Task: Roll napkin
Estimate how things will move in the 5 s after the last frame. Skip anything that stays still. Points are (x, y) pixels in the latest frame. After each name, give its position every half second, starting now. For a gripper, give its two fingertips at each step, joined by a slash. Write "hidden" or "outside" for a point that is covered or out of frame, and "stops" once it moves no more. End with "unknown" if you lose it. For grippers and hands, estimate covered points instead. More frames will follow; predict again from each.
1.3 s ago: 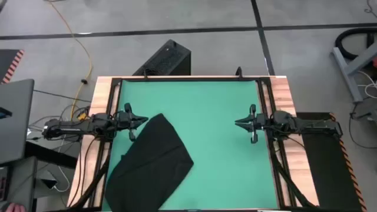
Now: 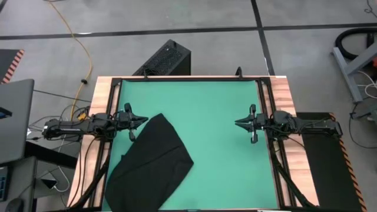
black cloth napkin: (148, 169) (148, 169) (148, 169) (148, 169) (148, 169) (148, 169) (148, 169) (148, 169) (150, 169) (151, 169) (158, 164)
robot's left gripper: (148, 118)/(148, 118) (148, 118)/(148, 118) (148, 118)/(148, 118) (148, 119)/(148, 119) (143, 120)/(143, 120) (149, 120)/(149, 121) (154, 122)/(154, 128) (150, 121)/(151, 126) stops
robot's right gripper: (234, 125)/(233, 122) (234, 125)/(233, 122) (234, 125)/(233, 122) (234, 124)/(234, 121) (240, 118)/(240, 116) (229, 117)/(229, 114) (197, 121)/(199, 115) (168, 115)/(170, 110) (162, 116)/(164, 112) (165, 116)/(165, 115) (179, 110)/(179, 110)

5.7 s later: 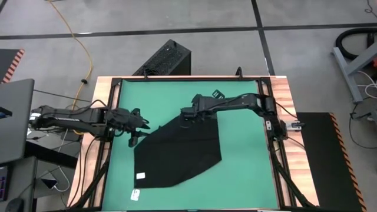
robot's left gripper: (151, 129)/(150, 134) (152, 139)/(150, 144) (148, 154)/(144, 160) (149, 165)/(146, 171) (152, 167)/(149, 173) stops
robot's right gripper: (211, 102)/(212, 101) (212, 103)/(215, 98) (211, 146)/(212, 139) (212, 155)/(213, 149) (213, 155)/(214, 149) (209, 155)/(211, 150) (210, 154)/(210, 152) (208, 155)/(208, 154) (211, 159)/(213, 152) (212, 164)/(214, 158) (212, 159)/(212, 158)

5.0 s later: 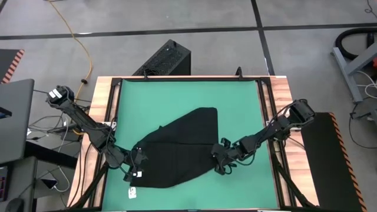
black cloth napkin: (178, 152) (178, 152) (178, 152) (179, 152) (179, 152) (179, 152) (179, 152) (179, 152) (179, 152) (178, 151) (179, 141)
robot's left gripper: (153, 165)/(151, 171) (154, 163)/(152, 169) (154, 162)/(152, 168) (154, 162)/(153, 168) (154, 162)/(153, 168) (148, 172)/(146, 177) (143, 182)/(141, 187) (138, 185)/(135, 191) (138, 182)/(136, 187) (141, 179)/(141, 179) (148, 161)/(148, 161)
robot's right gripper: (212, 159)/(212, 158) (211, 159)/(211, 157) (204, 164)/(204, 156) (202, 164)/(201, 156) (203, 161)/(203, 160) (203, 159)/(203, 159) (203, 159)/(203, 159) (203, 159)/(203, 159) (203, 159)/(203, 158) (200, 158)/(200, 157) (194, 137)/(194, 136)

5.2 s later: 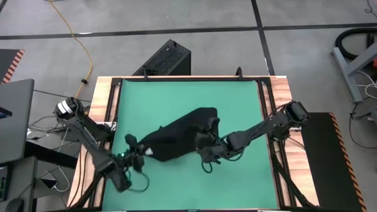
black cloth napkin: (180, 137) (177, 117) (174, 100) (178, 99) (180, 123) (176, 162) (180, 116) (182, 104) (183, 114) (185, 129) (186, 135)
robot's left gripper: (151, 146)/(151, 146) (146, 104)/(146, 104) (135, 89)/(135, 89) (146, 95)/(146, 95) (148, 140)/(148, 140) (135, 163)/(135, 163) (135, 92)/(135, 92) (137, 87)/(137, 87) (145, 126)/(145, 126) (145, 136)/(145, 136) (148, 129)/(148, 129)
robot's right gripper: (196, 125)/(196, 125) (202, 95)/(203, 95) (204, 67)/(205, 66) (205, 79)/(205, 79) (203, 124)/(203, 124) (213, 146)/(214, 145) (207, 74)/(208, 74) (213, 67)/(214, 66) (214, 115)/(215, 114) (215, 137)/(216, 136) (214, 125)/(214, 124)

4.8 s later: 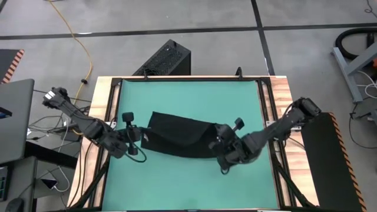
robot's left gripper: (148, 130)/(148, 130) (153, 131)/(153, 131) (155, 133)/(155, 133) (155, 132)/(155, 132) (158, 127)/(158, 127) (158, 120)/(158, 120) (159, 117)/(159, 117) (159, 114)/(159, 114) (158, 116)/(158, 116) (158, 117)/(158, 117) (155, 109)/(157, 116)
robot's right gripper: (214, 124)/(215, 124) (215, 138)/(215, 137) (218, 153)/(218, 152) (216, 147)/(216, 147) (216, 142)/(216, 141) (222, 135)/(222, 135) (225, 130)/(225, 129) (223, 128)/(226, 127) (222, 128)/(227, 126) (216, 127)/(220, 124) (209, 129)/(213, 126)

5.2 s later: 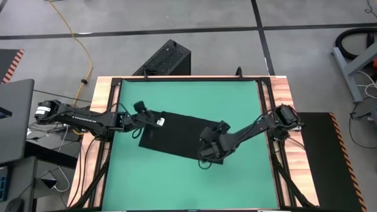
robot's left gripper: (156, 112)/(159, 120) (160, 119)/(160, 124) (158, 117)/(158, 117) (156, 108)/(156, 108) (155, 108)/(156, 108) (161, 127)/(160, 131) (162, 142)/(162, 146) (170, 148)/(169, 151) (172, 147)/(172, 150) (173, 140)/(173, 143) (173, 136)/(174, 139)
robot's right gripper: (208, 132)/(211, 128) (201, 143)/(203, 138) (201, 142)/(203, 137) (201, 142)/(203, 137) (200, 145)/(202, 139) (191, 152)/(191, 146) (189, 159)/(189, 153) (187, 159)/(187, 154) (189, 137)/(187, 133) (192, 122)/(189, 118) (188, 125)/(185, 122)

